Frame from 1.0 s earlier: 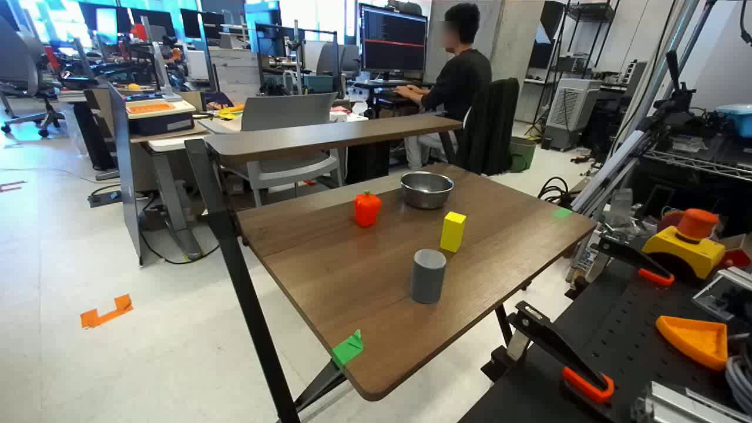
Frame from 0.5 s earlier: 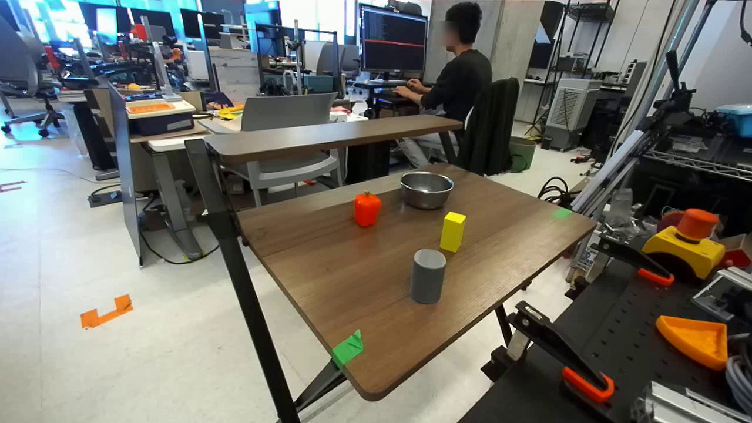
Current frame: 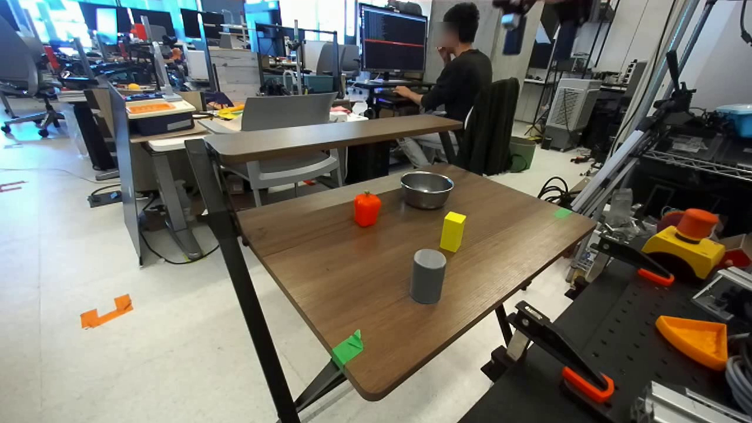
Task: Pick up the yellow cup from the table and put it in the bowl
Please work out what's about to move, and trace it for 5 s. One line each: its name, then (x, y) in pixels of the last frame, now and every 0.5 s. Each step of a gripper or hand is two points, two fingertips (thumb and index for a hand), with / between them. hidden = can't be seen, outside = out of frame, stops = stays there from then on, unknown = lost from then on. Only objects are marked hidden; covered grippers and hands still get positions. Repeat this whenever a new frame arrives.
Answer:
yellow block-shaped cup: (452, 231) (452, 231) (452, 231) (452, 231) (452, 224) (449, 186) (446, 143) (437, 152) (428, 173) (421, 186) (417, 187)
human hand on the right: (445, 52)/(441, 47) outside outside outside outside (411, 87)/(407, 85) (411, 87)/(406, 85) (410, 87)/(405, 85) outside outside outside
gripper: (564, 57)/(518, 52) (503, 154)/(461, 162) (491, 200)/(451, 215) (474, 214)/(439, 232) (455, 225)/(440, 232) (454, 176)/(439, 178) (452, 138)/(436, 136) (444, 150)/(429, 149) (434, 174)/(420, 173) (428, 186)/(413, 185) (430, 166)/(397, 164)

